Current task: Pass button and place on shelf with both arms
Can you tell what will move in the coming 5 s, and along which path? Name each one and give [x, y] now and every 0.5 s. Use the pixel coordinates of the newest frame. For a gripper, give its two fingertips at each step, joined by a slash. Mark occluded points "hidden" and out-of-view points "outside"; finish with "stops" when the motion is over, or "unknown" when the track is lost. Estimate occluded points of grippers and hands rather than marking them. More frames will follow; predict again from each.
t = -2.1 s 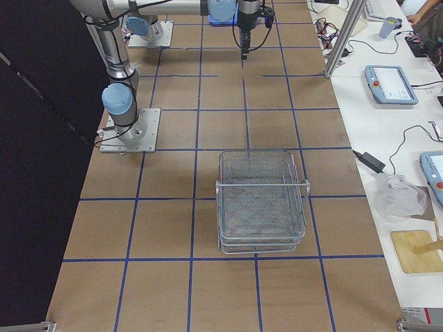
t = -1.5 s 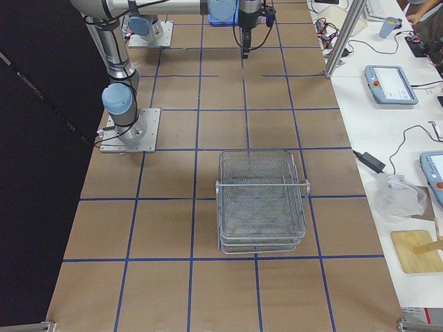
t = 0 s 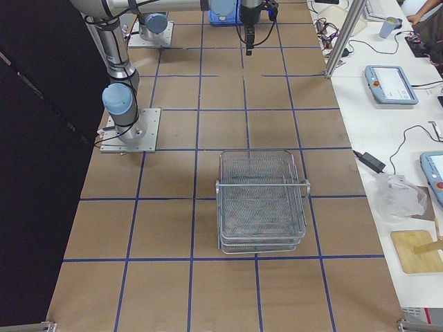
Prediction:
robot's left gripper: [245, 1]/[243, 8] [242, 6]/[241, 10] [242, 7]/[241, 10] [248, 9]/[247, 12] [250, 29]/[251, 31] [251, 38]/[253, 36] [249, 30]/[251, 24] [244, 28]/[247, 22] [243, 27]/[245, 21] stops
robot's right gripper: [247, 42]/[248, 55] [252, 46]/[253, 59] [253, 50]/[255, 62] [253, 48]/[255, 61] [253, 47]/[254, 61] [256, 52]/[262, 67] [248, 43]/[260, 57] [233, 33]/[252, 40] [233, 30]/[254, 32] [236, 27]/[256, 30] [236, 25]/[256, 29]

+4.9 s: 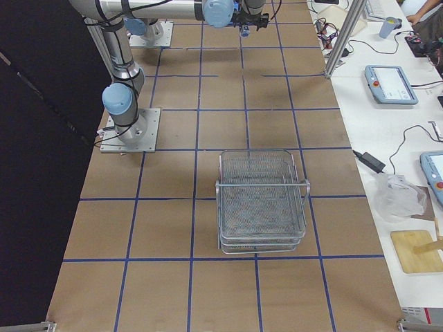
red and blue push button: [244, 30] [244, 30] [243, 29] [243, 28] [242, 27] [245, 34] [255, 75] [264, 128] [263, 159] [263, 166] [263, 165]
robot's left gripper: [242, 26]/[244, 20] [241, 24]/[243, 17] [241, 23]/[243, 16] [241, 22]/[243, 15] [240, 22]/[243, 11] [243, 17]/[248, 1] [254, 10]/outside [253, 16]/[262, 11] [247, 6]/[254, 9] outside/[246, 2] outside
robot's right gripper: [236, 25]/[256, 29] [236, 27]/[256, 32] [234, 27]/[253, 32] [234, 27]/[247, 31] [236, 28]/[244, 30] [237, 31]/[245, 33] [251, 75]/[259, 78] [261, 146]/[269, 150] [257, 168]/[265, 172] [248, 156]/[266, 168] [245, 115]/[262, 130]

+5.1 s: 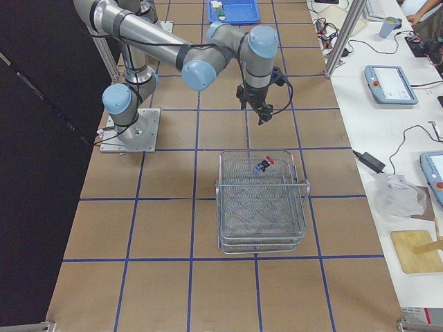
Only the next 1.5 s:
robot's right gripper: [244, 109]/[261, 124] [242, 58]/[251, 71] [240, 44]/[242, 57] [240, 45]/[239, 59]

